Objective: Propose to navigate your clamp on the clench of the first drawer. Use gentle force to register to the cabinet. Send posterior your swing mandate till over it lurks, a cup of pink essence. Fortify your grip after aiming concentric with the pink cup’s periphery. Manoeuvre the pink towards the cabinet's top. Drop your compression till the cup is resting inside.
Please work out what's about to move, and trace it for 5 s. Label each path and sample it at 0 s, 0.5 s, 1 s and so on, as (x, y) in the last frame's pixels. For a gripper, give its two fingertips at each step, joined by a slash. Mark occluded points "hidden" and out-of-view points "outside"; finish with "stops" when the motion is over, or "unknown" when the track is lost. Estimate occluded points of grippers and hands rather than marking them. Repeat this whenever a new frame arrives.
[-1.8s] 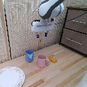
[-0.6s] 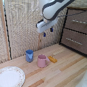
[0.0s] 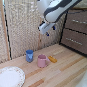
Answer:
gripper: (54, 30)/(48, 35) (56, 27)/(51, 33) (59, 23)/(54, 30) (64, 20)/(60, 27) (70, 18)/(65, 26) (71, 18)/(68, 26) (75, 20)/(71, 28) (82, 19)/(78, 27) (83, 19)/(80, 27) (83, 21)/(80, 29) (82, 21)/(81, 24)

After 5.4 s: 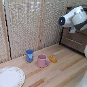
brown fabric drawer: (77, 21) (75, 23) (73, 24) stops
gripper: (81, 22)/(80, 23) (74, 24)/(74, 25) (70, 27)/(70, 28) (70, 23)/(68, 30) (69, 25)/(66, 33) (67, 30)/(63, 37) (65, 35)/(60, 41) (62, 39)/(57, 44) (59, 43)/(52, 46) (53, 48)/(46, 50) (50, 52)/(43, 54)

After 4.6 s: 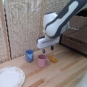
pink cup: (43, 61) (43, 61) (43, 61) (43, 61) (43, 61) (43, 55) (43, 46) (43, 37) (44, 27) (47, 16) (55, 9)
gripper: (52, 49)/(45, 51) (50, 53)/(43, 55) (50, 57)/(43, 59) (49, 59)/(43, 61) (47, 60)/(45, 60) (48, 55)/(48, 55) (48, 47)/(47, 47) (47, 37)/(47, 37) (48, 27)/(47, 27) (51, 16)/(51, 16) (60, 7)/(60, 8)

